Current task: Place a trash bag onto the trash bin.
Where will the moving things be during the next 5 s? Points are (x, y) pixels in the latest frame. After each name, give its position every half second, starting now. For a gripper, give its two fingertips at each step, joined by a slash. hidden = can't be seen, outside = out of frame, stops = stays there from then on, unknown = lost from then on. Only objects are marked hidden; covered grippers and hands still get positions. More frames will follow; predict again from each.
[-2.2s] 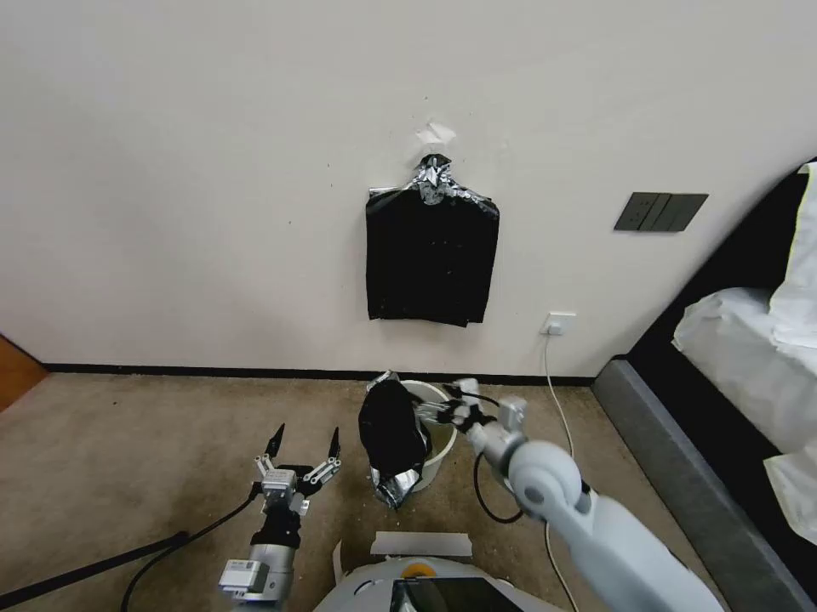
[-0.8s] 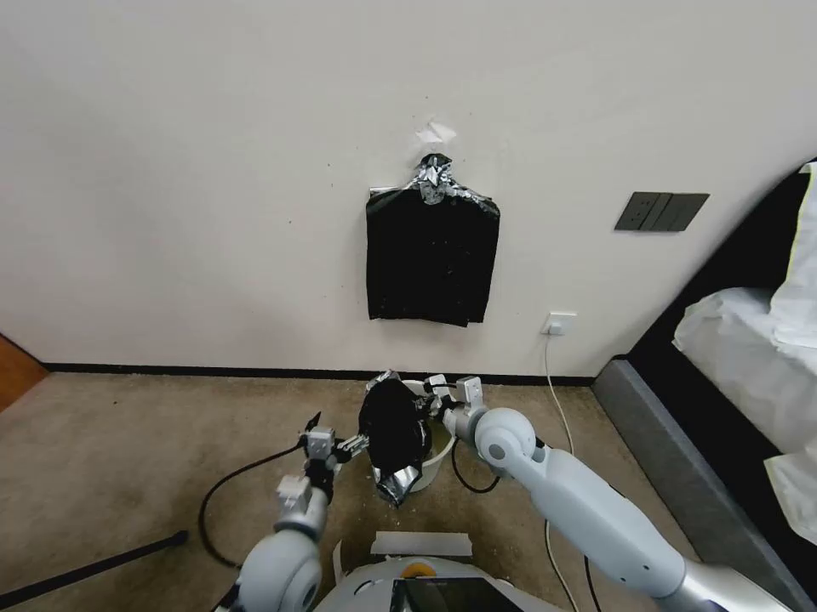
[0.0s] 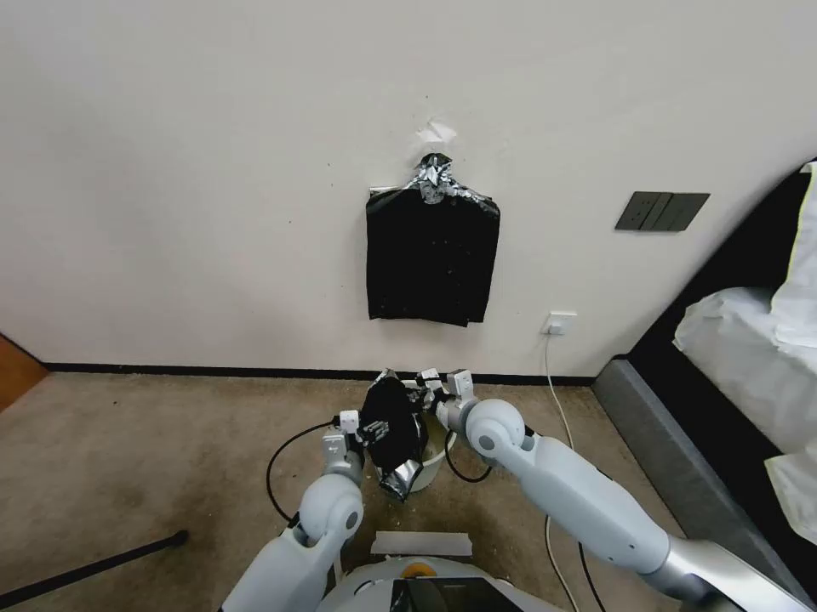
black trash bag: (393, 433) (395, 433) (398, 433) (402, 429) (407, 412) (412, 396) (414, 384) (402, 391) (387, 393) (394, 397) (405, 404)
white round trash bin: (410, 436) (410, 436) (410, 435) (410, 432) (414, 422) (417, 412) (417, 403) (402, 399) (389, 398) (393, 402) (403, 412)
robot's left gripper: (346, 419)/(383, 415) (354, 425)/(389, 419) (369, 423)/(386, 420) (374, 422)/(374, 422) (371, 405)/(372, 405) (378, 396)/(378, 396) (365, 374)/(366, 374) (352, 383)/(352, 383) (341, 388)/(342, 388) (347, 393)/(348, 393) (356, 399)/(357, 399)
robot's right gripper: (403, 391)/(403, 391) (404, 391)/(404, 391) (405, 393)/(405, 393) (410, 393)/(409, 393) (420, 356)/(420, 356) (450, 341)/(450, 341) (470, 373)/(470, 373) (456, 387)/(451, 389) (487, 386)/(460, 396) (460, 407)/(425, 447) (439, 417)/(419, 446)

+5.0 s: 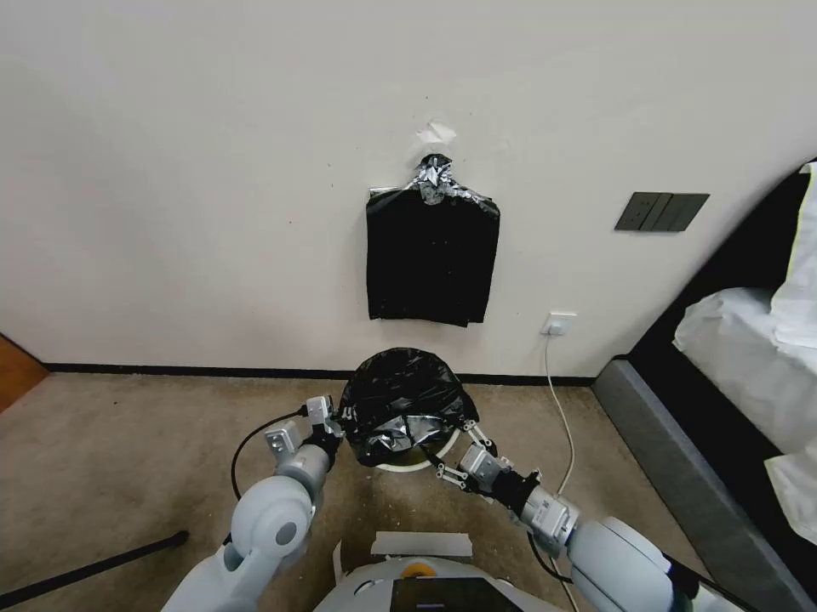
black trash bag: (405, 404) (405, 406) (403, 409) (398, 413) (405, 413) (393, 404) (395, 406) (416, 416) (430, 426) (433, 432) (435, 434)
white round trash bin: (403, 412) (404, 413) (403, 412) (398, 411) (405, 412) (393, 404) (395, 406) (416, 416) (430, 426) (433, 432) (435, 434)
robot's left gripper: (356, 399)/(357, 399) (358, 401)/(359, 401) (354, 397)/(355, 397) (351, 402)/(352, 402) (356, 410)/(357, 409) (346, 401)/(347, 401) (351, 399)/(351, 399) (374, 403)/(375, 403) (383, 407)/(383, 408) stops
robot's right gripper: (439, 417)/(419, 446) (424, 432)/(420, 439) (412, 459)/(412, 459) (423, 473)/(423, 474) (437, 463)/(437, 463) (448, 465)/(441, 480) (445, 449)/(428, 471) (432, 424)/(432, 424) (411, 423)/(411, 423) (415, 420)/(414, 420) (418, 415)/(418, 415)

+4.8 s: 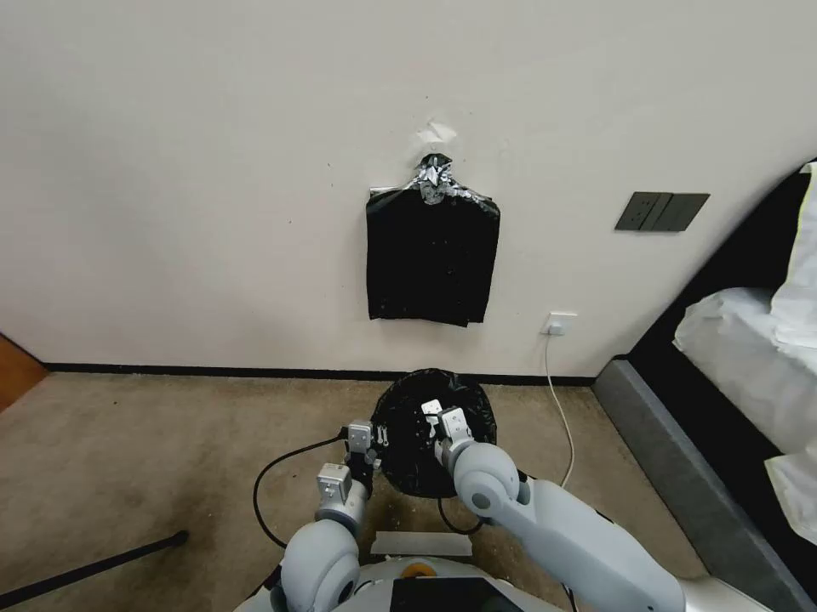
black trash bag: (434, 433) (436, 434) (438, 435) (441, 436) (445, 438) (442, 440) (428, 443) (422, 443) (418, 441) stops
white round trash bin: (434, 433) (436, 434) (438, 435) (441, 436) (444, 438) (442, 440) (428, 443) (422, 443) (418, 442) stops
robot's left gripper: (384, 410)/(384, 410) (386, 410)/(386, 410) (387, 411)/(388, 411) (388, 412)/(389, 412) (391, 413)/(391, 413) (389, 415)/(390, 415) (381, 430)/(382, 429) (377, 445)/(378, 444) (367, 447)/(376, 443) (336, 413)/(368, 408) (263, 423)/(314, 421)
robot's right gripper: (417, 417)/(417, 417) (418, 415)/(418, 416) (422, 414)/(421, 414) (422, 416)/(422, 416) (425, 417)/(425, 417) (424, 416)/(424, 416) (431, 426)/(416, 433) (463, 432)/(426, 447) (468, 430)/(430, 444) (484, 412)/(444, 421) (531, 420)/(483, 422)

